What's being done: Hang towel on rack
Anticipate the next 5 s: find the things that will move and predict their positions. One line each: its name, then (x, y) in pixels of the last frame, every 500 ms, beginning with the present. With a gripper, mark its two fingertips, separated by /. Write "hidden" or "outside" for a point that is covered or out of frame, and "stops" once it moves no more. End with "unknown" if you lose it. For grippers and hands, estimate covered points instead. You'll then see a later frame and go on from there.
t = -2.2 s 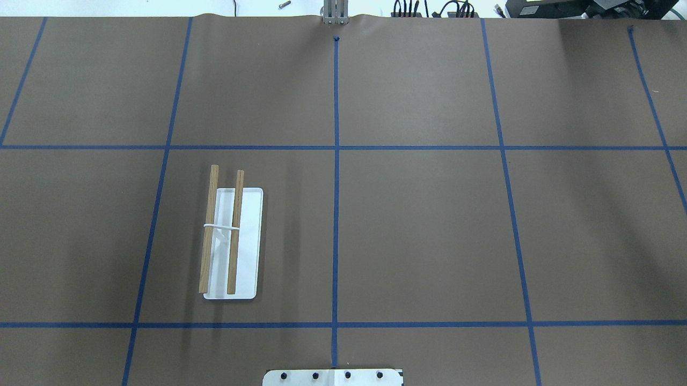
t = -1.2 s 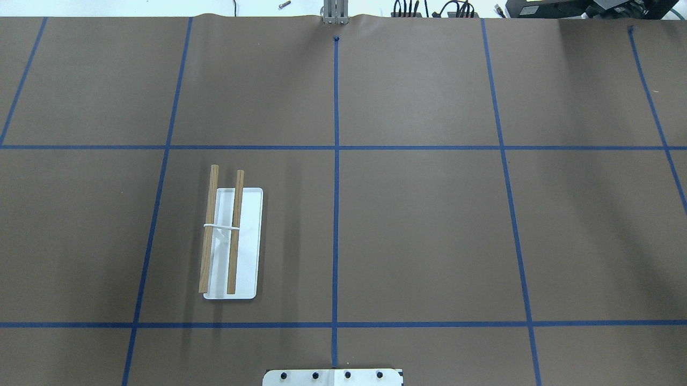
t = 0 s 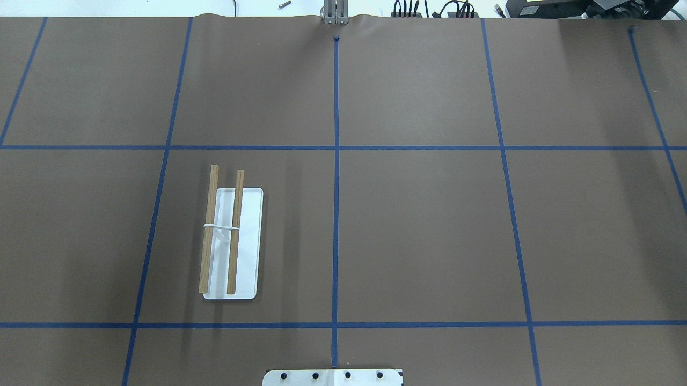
blue and grey towel: hidden hidden hidden hidden hidden hidden (663, 114) (600, 104) (475, 131) (411, 140) (373, 142)
robot's left gripper: outside outside outside outside outside outside outside (57, 78)/(92, 59) (134, 79)/(170, 51) (224, 112)/(258, 68) (304, 148)/(323, 95)
robot's right gripper: outside outside outside outside outside outside outside (619, 79)/(620, 78) (499, 97)/(500, 97) (417, 108)/(418, 108) (393, 99)/(394, 100)

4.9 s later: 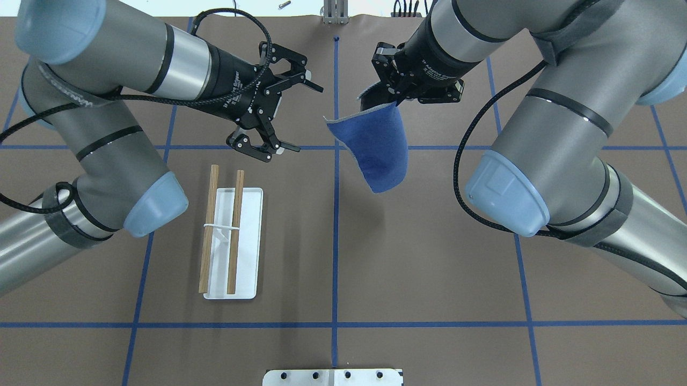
blue and grey towel: (374, 142) (367, 147) (362, 150) (362, 155) (364, 158) (367, 159) (363, 162) (337, 169) (286, 190) (233, 204) (223, 194)
robot's left gripper: (297, 146)/(318, 92) (326, 150)/(343, 94) (331, 151)/(348, 96) (331, 151)/(348, 96) (333, 148)/(349, 98) (346, 129)/(349, 120) (347, 125)/(347, 124) (332, 136)/(332, 135) (277, 179)/(277, 179) (211, 182)/(211, 182) (183, 175)/(183, 174)
robot's right gripper: (394, 100)/(395, 100) (387, 105)/(388, 105) (381, 108)/(382, 108) (380, 115)/(381, 116) (375, 121)/(376, 122) (374, 121)/(375, 121) (372, 120)/(378, 123) (403, 124)/(442, 144) (431, 119)/(483, 144) (463, 114)/(516, 135) (484, 114)/(536, 133)

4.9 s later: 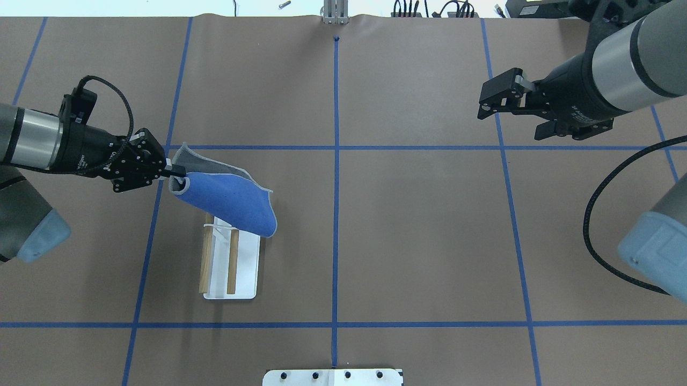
robot's left gripper: (186, 174)/(186, 174) (167, 184)/(167, 183) (160, 190)/(160, 189) (148, 200)/(160, 183) (122, 189)/(140, 158) (28, 128)/(49, 110) outside outside outside outside outside
robot's right gripper: (482, 114)/(534, 133) (497, 114)/(550, 130) (520, 113)/(573, 126) (526, 112)/(580, 124) (538, 107)/(592, 119) (603, 111)/(659, 115) (686, 103)/outside outside outside stops

